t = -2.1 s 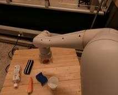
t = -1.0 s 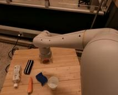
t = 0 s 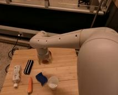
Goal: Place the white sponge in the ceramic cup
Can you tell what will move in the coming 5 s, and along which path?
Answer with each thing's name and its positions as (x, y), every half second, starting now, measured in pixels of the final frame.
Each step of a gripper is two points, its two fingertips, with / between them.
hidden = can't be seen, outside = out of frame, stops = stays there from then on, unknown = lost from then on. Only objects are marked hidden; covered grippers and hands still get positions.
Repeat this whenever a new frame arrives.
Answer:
blue and white sponge: (42, 79) (42, 79) (42, 79) (42, 79) (42, 79) (42, 79) (41, 79) (42, 79) (43, 79) (44, 76) (44, 72)
robot's right gripper: (40, 63)/(52, 61) (33, 70)/(43, 63) (32, 76)/(42, 69) (35, 77)/(44, 70) (33, 78)/(43, 71) (34, 77)/(43, 71) (34, 78)/(43, 72) (37, 77)/(41, 74) (40, 75)/(41, 74) (40, 73)/(41, 72) (40, 67)/(41, 67)

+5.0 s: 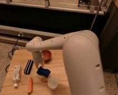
blue and white sponge: (44, 72) (44, 69) (46, 71) (50, 75) (53, 76) (53, 78) (51, 79) (50, 80) (51, 81) (53, 82) (54, 82)
robot's right gripper: (40, 67)/(41, 67) (42, 63)/(42, 63) (45, 65)/(46, 64) (51, 68)/(52, 68) (53, 69)/(54, 69) (53, 71)/(54, 71) (51, 71)/(52, 71) (50, 73)/(51, 73) (51, 74)/(52, 74) (52, 76)/(54, 76) (50, 77)/(58, 74)

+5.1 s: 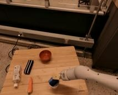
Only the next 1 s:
blue and white sponge: (54, 82) (56, 80) (57, 81)
white cup: (54, 83) (55, 82) (57, 82)

